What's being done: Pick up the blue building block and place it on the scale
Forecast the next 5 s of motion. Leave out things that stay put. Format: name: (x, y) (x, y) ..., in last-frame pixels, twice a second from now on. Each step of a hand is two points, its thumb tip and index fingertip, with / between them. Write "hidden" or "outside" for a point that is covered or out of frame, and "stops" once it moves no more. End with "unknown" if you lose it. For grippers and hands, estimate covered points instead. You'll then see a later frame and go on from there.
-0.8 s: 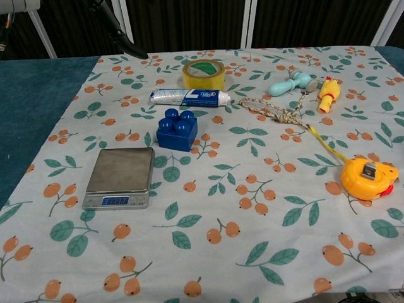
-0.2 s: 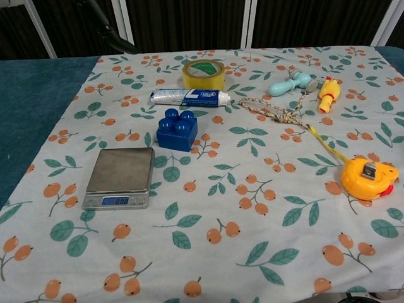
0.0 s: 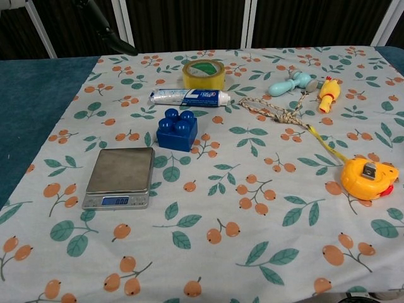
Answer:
five-fingered robot hand: (136, 54)/(159, 0) (122, 59)/(150, 5) (42, 92)/(93, 48) (10, 198)/(62, 148) (26, 229)/(76, 177) (37, 242)/(88, 194) (40, 246)/(89, 200) (40, 246)/(89, 200) (40, 245)/(89, 201) (41, 245)/(89, 201) (43, 240)/(91, 195)

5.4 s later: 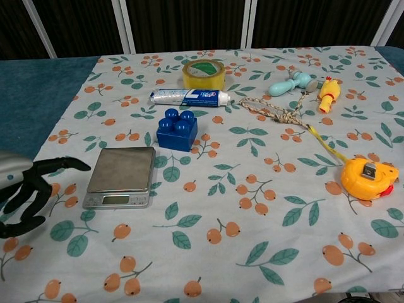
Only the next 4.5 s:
blue building block: (177, 131) (177, 131) (177, 131) (177, 131) (177, 130) (176, 119) (155, 112) (120, 145) (119, 158) (119, 160)
five-fingered robot hand: (44, 219)/(90, 169) (90, 135)/(124, 56) (133, 113)/(164, 51) (153, 136)/(194, 86) (162, 141)/(204, 97) (170, 130)/(203, 96) (148, 126)/(186, 88) (110, 159)/(155, 121) (106, 165)/(156, 120) (102, 153)/(160, 94)

